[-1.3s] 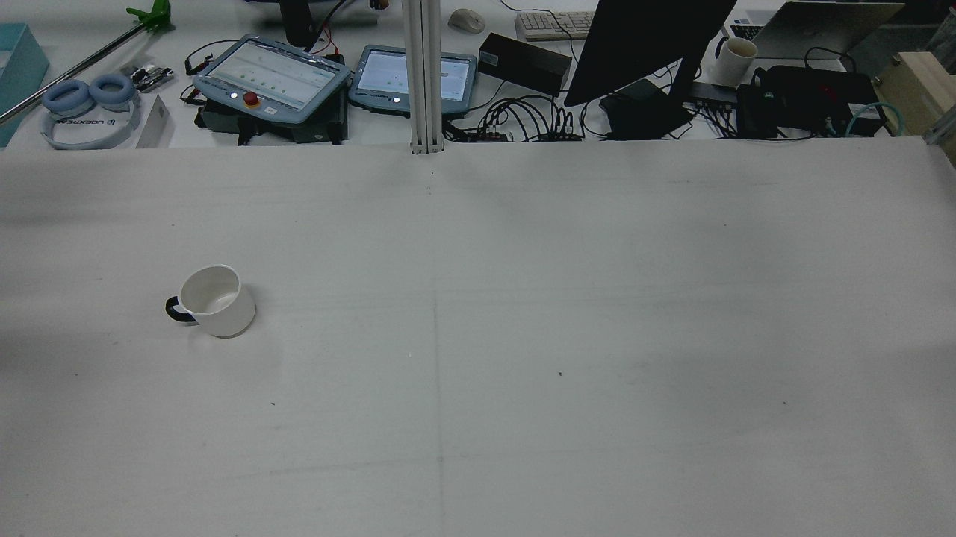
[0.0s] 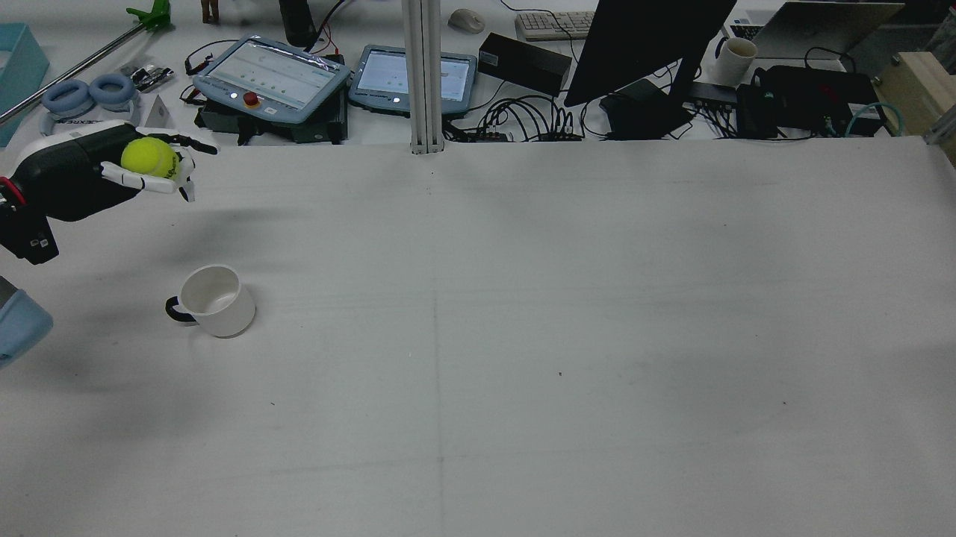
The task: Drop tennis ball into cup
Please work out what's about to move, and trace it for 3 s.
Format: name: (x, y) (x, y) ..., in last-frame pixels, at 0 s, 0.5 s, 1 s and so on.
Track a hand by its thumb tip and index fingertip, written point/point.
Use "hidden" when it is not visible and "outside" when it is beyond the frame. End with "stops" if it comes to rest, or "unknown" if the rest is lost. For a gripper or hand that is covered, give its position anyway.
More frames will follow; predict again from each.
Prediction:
yellow tennis ball: (149, 161) (185, 196) (205, 237) (214, 279) (218, 303) stops
robot hand: (175, 188)/(191, 198) (209, 218)/(226, 231) (216, 233)/(254, 220) (211, 237)/(268, 195) (196, 193)/(247, 143) (163, 100)/(203, 52) outside

